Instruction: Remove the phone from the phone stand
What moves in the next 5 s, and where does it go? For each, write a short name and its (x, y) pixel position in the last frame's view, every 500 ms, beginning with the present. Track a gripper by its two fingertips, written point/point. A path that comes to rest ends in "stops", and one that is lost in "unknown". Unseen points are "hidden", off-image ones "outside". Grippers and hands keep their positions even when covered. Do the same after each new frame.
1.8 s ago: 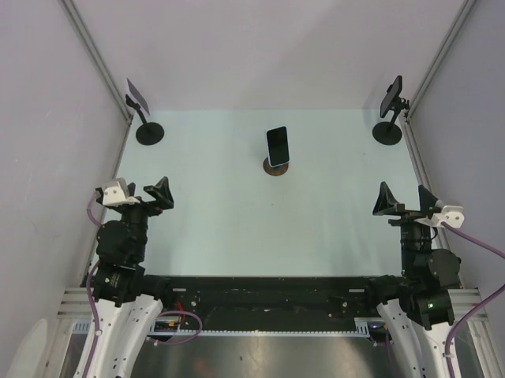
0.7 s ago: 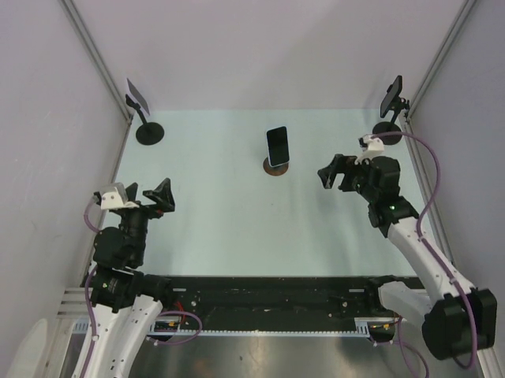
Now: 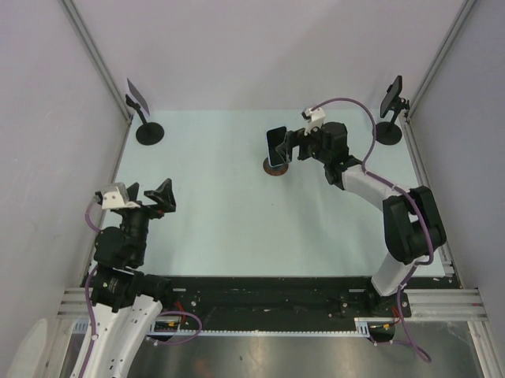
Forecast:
black phone with light blue case: (278, 146) (280, 146) (282, 146) (282, 145) (283, 144) (283, 144) (281, 144) (290, 143) (326, 161) (375, 190) (391, 194)
robot's left gripper: (139, 182)/(169, 178) (140, 182)/(170, 178) (140, 182)/(170, 178) (141, 182)/(171, 179) (144, 182)/(174, 179) (146, 182)/(176, 179) (148, 181)/(178, 180) (149, 181)/(178, 181) (146, 183)/(176, 185) stops
robot's right gripper: (277, 148)/(297, 139) (266, 137)/(289, 130) (265, 141)/(288, 132) (275, 145)/(295, 132) (274, 144)/(292, 129) (274, 146)/(287, 134) (272, 148)/(286, 136) (276, 135)/(294, 123) (319, 155)/(341, 148) (367, 183)/(390, 178) (383, 191)/(404, 187)

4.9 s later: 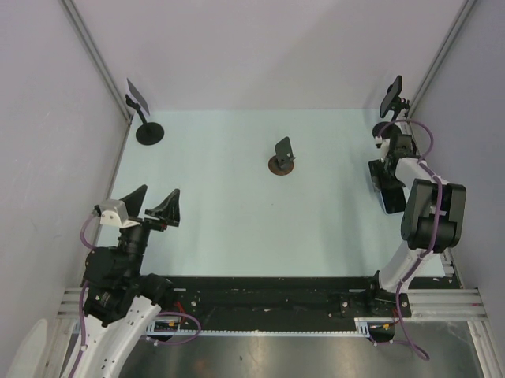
black phone with light blue case: (391, 195) (398, 189) stops
small stand with round wooden base: (282, 158) (282, 158) (282, 158) (282, 158) (282, 158) (282, 158) (282, 158) (282, 158) (282, 158) (271, 159) (203, 162)
robot's left gripper: (147, 184)/(177, 188) (149, 184)/(180, 187) (150, 184)/(181, 187) (150, 184)/(181, 186) (155, 183)/(185, 186) (174, 175)/(202, 174) (219, 162)/(245, 161) (260, 140)/(284, 144) (276, 146)/(288, 151) (278, 153)/(278, 153) (206, 150)/(206, 150)
robot's right gripper: (381, 189)/(402, 185) (389, 186)/(410, 183) (390, 184)/(410, 183) (386, 183)/(409, 183) (381, 145)/(407, 149) (353, 126)/(377, 132) (364, 166)/(395, 164) (371, 196)/(402, 195) (371, 199)/(401, 198) stops

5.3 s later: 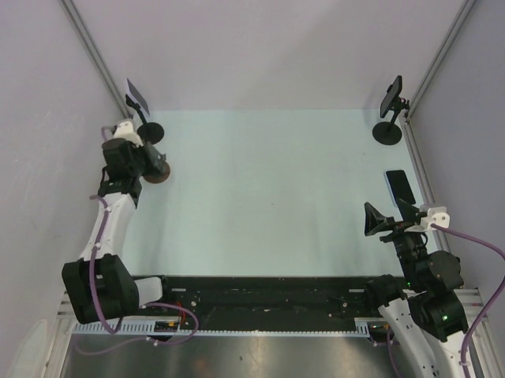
small stand with round wooden base: (155, 165) (137, 190) stops
black clamp stand with round base: (146, 124) (146, 124) (146, 124) (146, 124) (146, 124) (146, 124) (147, 124) (161, 127) (218, 142) (254, 177) (264, 207)
phone with lavender case: (138, 96) (138, 96) (138, 96) (138, 96) (138, 96) (138, 96) (139, 96) (154, 99) (215, 113) (257, 154) (271, 187)
robot's left gripper: (153, 157)/(153, 157) (135, 180)/(135, 180) (129, 179)/(136, 178) (111, 180)/(136, 171) (112, 157)/(139, 146) (105, 108)/(129, 93) (120, 96)/(135, 85) (136, 88)/(138, 87) (207, 99)/(209, 99) (273, 155)/(275, 156) (267, 172)/(274, 175)
robot's right gripper: (367, 202)/(396, 198) (365, 202)/(395, 198) (363, 203)/(393, 198) (362, 203)/(391, 198) (361, 203)/(390, 197) (359, 202)/(387, 196) (350, 201)/(377, 195) (347, 201)/(374, 195) (349, 201)/(375, 194) (341, 199)/(367, 190) (316, 195)/(337, 183)

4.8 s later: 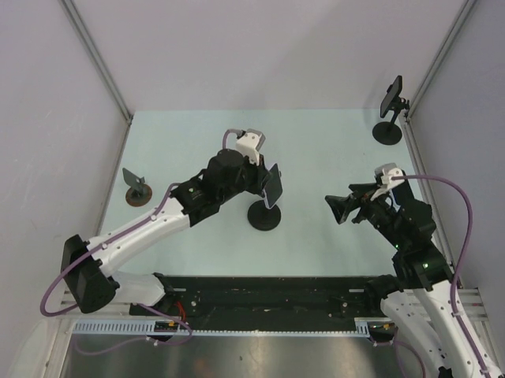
black clamp stand with round base: (264, 206) (264, 209) (264, 210) (264, 208) (266, 206) (266, 206) (266, 206) (266, 209) (266, 223) (266, 231) (266, 231)
phone with lavender case: (272, 186) (268, 190) (266, 191) (266, 188) (268, 187) (269, 186) (269, 186) (270, 188) (271, 200) (269, 208) (270, 209)
robot's left gripper: (269, 173)/(271, 174) (252, 157)/(278, 166) (192, 154)/(218, 158) (191, 172)/(217, 176) (195, 174)/(219, 179) (198, 175)/(222, 182) (205, 179)/(228, 186) (214, 184)/(234, 192) (238, 203)/(254, 212) (254, 204)/(264, 215) (264, 214)/(264, 214)
robot's right gripper: (326, 196)/(348, 185) (289, 198)/(309, 181) (259, 195)/(276, 171) (250, 191)/(269, 168) (252, 190)/(271, 166) (257, 187)/(275, 163) (256, 190)/(271, 165) (258, 191)/(269, 170) (259, 205)/(267, 183) (258, 215)/(264, 192) (261, 219)/(265, 195)

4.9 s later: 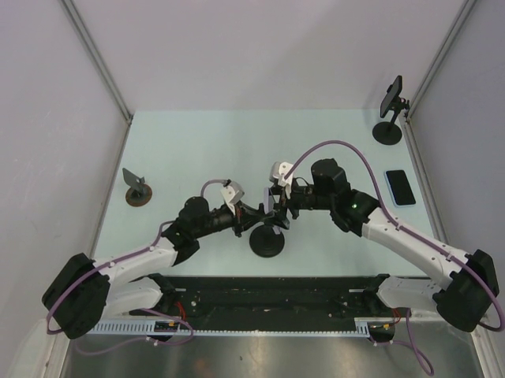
black clamp stand with round base: (267, 232) (263, 226) (259, 218) (259, 219) (259, 220) (260, 220) (261, 224) (257, 222) (252, 213) (248, 205) (246, 202)
phone with lavender case: (271, 210) (262, 199) (254, 191) (255, 192) (258, 193) (260, 194) (260, 198) (270, 198) (283, 194) (295, 193) (302, 193)
robot's left gripper: (264, 214)/(264, 214) (260, 212)/(260, 212) (248, 201)/(248, 201) (250, 203)/(250, 203) (253, 206)/(253, 206) (253, 206)/(253, 206) (253, 209)/(253, 209) (247, 206)/(247, 206) (243, 200)/(243, 200) (240, 186)/(244, 188) (231, 184)/(251, 193)
robot's right gripper: (260, 218)/(265, 195) (266, 216)/(276, 194) (273, 198)/(274, 197) (252, 202)/(269, 183) (248, 185)/(262, 175) (252, 184)/(255, 182) (253, 188)/(255, 186) (265, 190)/(267, 188) (278, 185)/(280, 183) (293, 184)/(295, 183) (299, 181)/(301, 180)

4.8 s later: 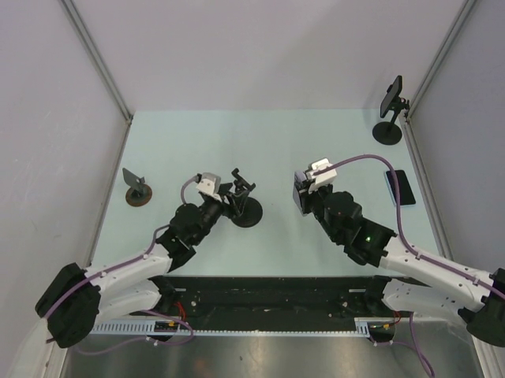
phone with lavender case: (301, 193) (304, 194) (299, 196) (296, 199) (295, 202) (287, 196) (270, 192) (269, 200) stops
robot's left gripper: (233, 183)/(248, 190) (243, 187)/(267, 204) (281, 189)/(303, 214) (289, 189)/(311, 213) (290, 191)/(309, 211) (286, 191)/(304, 209) (272, 178)/(285, 199) (278, 188)/(284, 215) (282, 190)/(285, 219) stops
robot's right gripper: (297, 182)/(300, 181) (303, 181)/(306, 180) (300, 183)/(303, 183) (293, 190)/(295, 188) (290, 192)/(292, 191) (285, 192)/(310, 175) (287, 206)/(303, 181) (282, 226)/(286, 195) (275, 232)/(277, 199) (270, 235)/(272, 201) (268, 229)/(271, 203)

